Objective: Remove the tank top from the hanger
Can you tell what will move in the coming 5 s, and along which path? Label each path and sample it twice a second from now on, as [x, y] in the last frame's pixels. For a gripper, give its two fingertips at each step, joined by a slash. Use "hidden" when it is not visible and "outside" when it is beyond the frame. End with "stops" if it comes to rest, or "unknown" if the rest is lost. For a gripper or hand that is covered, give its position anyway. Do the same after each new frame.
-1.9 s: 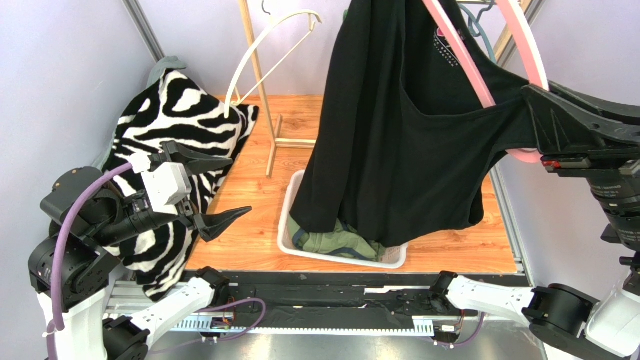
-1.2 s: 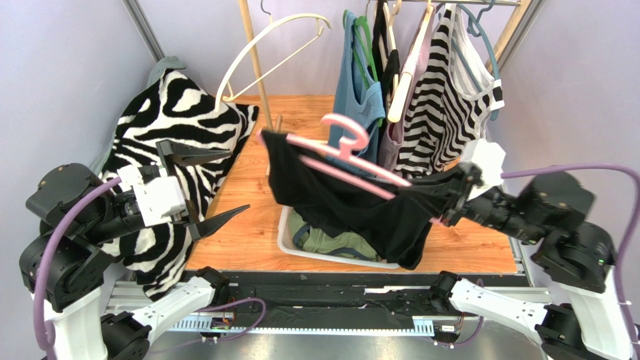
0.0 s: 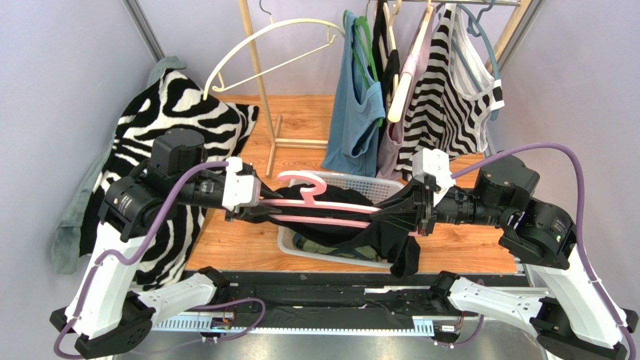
pink plastic hanger: [320, 207] [320, 189] [322, 184] [321, 183] [318, 182] [310, 184] [297, 167] [281, 128] [295, 141] [316, 188] [335, 208]
black tank top: [340, 222] [345, 220] [345, 216] [346, 214] [350, 211] [358, 209] [350, 205] [332, 194] [325, 209] [315, 225] [320, 227]
robot's left gripper: [283, 199]/[282, 211] [285, 192]/[285, 194] [281, 188]/[281, 190] [281, 188]/[282, 190] [274, 188]/[274, 190] [264, 189]/[264, 192] [259, 198]/[260, 201] [222, 147]/[224, 149] [247, 167]/[249, 169] [278, 194]/[278, 196] [294, 203]/[294, 206]
robot's right gripper: [369, 214]/[369, 213] [371, 189]/[381, 170] [410, 198]/[431, 176] [385, 202]/[394, 193] [405, 194]/[405, 193] [431, 176]/[431, 176] [412, 152]/[412, 152] [364, 119]/[364, 119] [374, 182]/[378, 181] [429, 204]/[447, 181] [366, 212]/[375, 189]

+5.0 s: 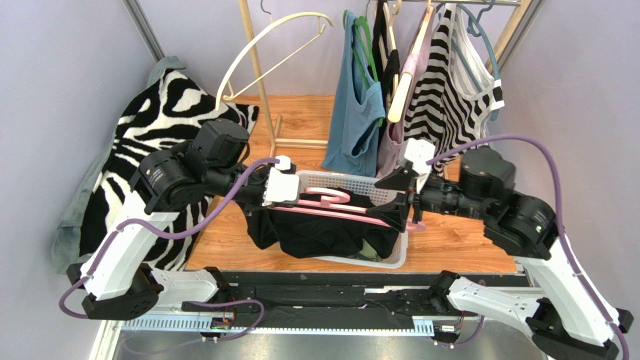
pink plastic hanger: [335, 208] [337, 206] [354, 199] [382, 195] [394, 197] [403, 199] [438, 227] [460, 165] [391, 132] [341, 83] [322, 52]
black tank top: [320, 227] [322, 227] [328, 225] [328, 211] [333, 207] [335, 204] [337, 199] [342, 221] stops
robot's left gripper: [294, 203]/[294, 206] [299, 199]/[299, 202] [303, 177]/[297, 217] [273, 130]/[286, 174] [303, 162]/[310, 198] [313, 164]/[313, 164] [304, 128]/[304, 128] [333, 140]/[343, 177] [274, 112]/[292, 154] [235, 106]/[260, 147] [212, 125]/[238, 165]
robot's right gripper: [366, 212]/[375, 189] [365, 225]/[369, 207] [375, 216]/[375, 216] [411, 219]/[412, 218] [420, 220]/[420, 219] [428, 221]/[429, 220] [466, 260]/[466, 260] [472, 204]/[473, 203] [404, 158]/[405, 157] [341, 103]/[342, 103] [324, 76]/[325, 76]

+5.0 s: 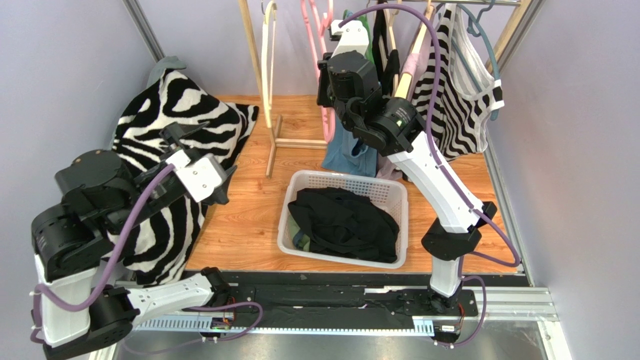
pink plastic hanger: [322, 52] [327, 41] [330, 36] [333, 38] [345, 42] [338, 43] [327, 43] [318, 44] [312, 46] [307, 52] [287, 55]
robot's left gripper: [213, 123]/[240, 164] [214, 131]/[238, 172] [225, 132]/[246, 174] [235, 130]/[254, 171] [233, 131]/[253, 174] [235, 136]/[254, 179] [235, 136]/[254, 180] [233, 138]/[252, 182] [228, 141]/[248, 186] [230, 140]/[249, 186] [235, 138]/[254, 184]
robot's right gripper: [324, 78]/[324, 78] [328, 62]/[329, 62] [333, 57]/[333, 57] [334, 57]/[334, 57] [350, 62]/[350, 62] [344, 61]/[345, 61] [333, 58]/[334, 58] [328, 58]/[328, 59] [315, 64]/[316, 64] [313, 65]/[314, 65] [287, 72]/[302, 68]

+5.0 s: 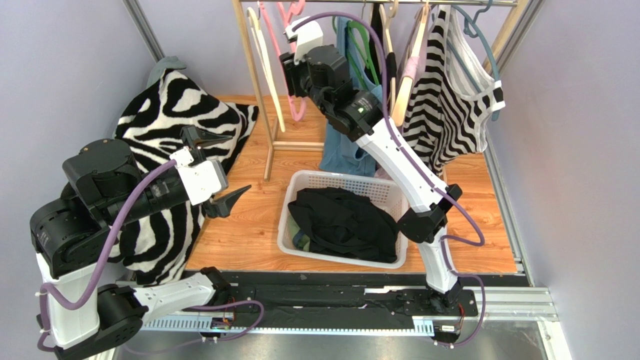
pink plastic hanger: [286, 55] [316, 54] [311, 53] [313, 54] [315, 54] [307, 52] [278, 51] stops
green hanger: [363, 58] [363, 58] [361, 58] [361, 58] [356, 58] [329, 56] [303, 55] [333, 53] [346, 48] [354, 48] [364, 58]
blue tank top: [351, 110] [351, 110] [353, 110] [350, 110] [344, 110] [334, 108] [308, 105] [321, 106] [329, 103] [333, 106] [350, 110]
robot's right gripper: [287, 72]/[302, 68] [309, 64]/[335, 57] [356, 54]/[381, 53] [367, 88]/[374, 88] [372, 104]/[373, 104] [351, 95]/[353, 94] [319, 92]/[320, 92] [353, 87]/[354, 87] [359, 90]/[360, 90] [364, 79]/[366, 79] [378, 96]/[379, 96]

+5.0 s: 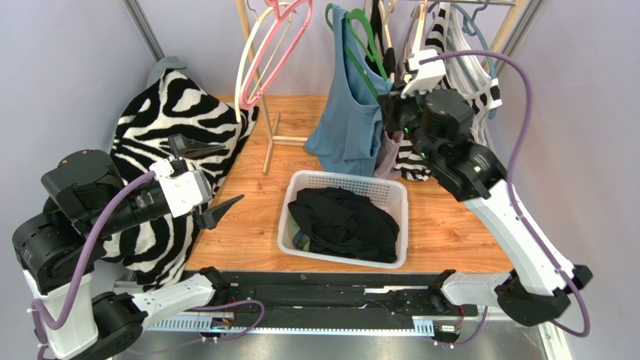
green hanger: [364, 58] [414, 40] [369, 91] [355, 141] [343, 191] [340, 197] [331, 191] [323, 171] stops
blue tank top: [350, 110] [388, 95] [360, 150] [352, 183] [346, 213] [345, 217] [341, 218] [340, 204] stops
robot's left gripper: [228, 146]/[246, 193] [233, 143]/[251, 190] [236, 144]/[252, 191] [253, 139]/[265, 186] [278, 163]/[276, 204] [286, 178]/[283, 201] [285, 190]/[285, 191] [282, 175]/[282, 175] [281, 173]/[281, 173] [279, 175]/[279, 175] [276, 180]/[276, 180]
robot's right gripper: [380, 97]/[381, 97] [442, 98]/[443, 97] [423, 145]/[424, 144] [405, 198]/[405, 197] [402, 220]/[402, 219] [399, 221]/[399, 219] [392, 209]/[393, 205] [420, 184]/[440, 174] [395, 190]/[403, 187] [395, 182]/[395, 182] [430, 161]/[430, 161]

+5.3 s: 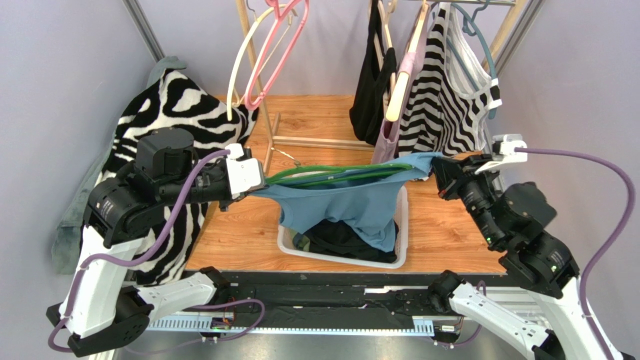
green hanger: [322, 175] [329, 177] [338, 197] [339, 207] [344, 205] [364, 198] [375, 194] [380, 195] [398, 200] [426, 192] [440, 175]
blue tank top: [345, 199] [332, 213] [330, 222] [330, 226] [330, 225] [332, 217] [336, 212] [338, 209] [340, 203] [340, 208] [338, 222]
robot's left gripper: [269, 183]/[269, 184] [273, 181]/[274, 181] [291, 198]/[291, 198] [291, 203]/[291, 203] [290, 200]/[290, 200] [274, 143]/[284, 185] [295, 163]/[304, 199] [317, 167]/[317, 168] [310, 148]/[310, 148] [310, 143]/[310, 143] [310, 145]/[318, 185]
robot's right gripper: [431, 157]/[431, 157] [409, 190]/[432, 185] [408, 199]/[424, 173] [380, 218]/[384, 198] [373, 216]/[373, 215] [402, 209]/[402, 209] [410, 207]/[410, 207] [414, 210]/[414, 210] [423, 211]/[423, 211] [506, 241]/[506, 241] [419, 149]/[419, 149]

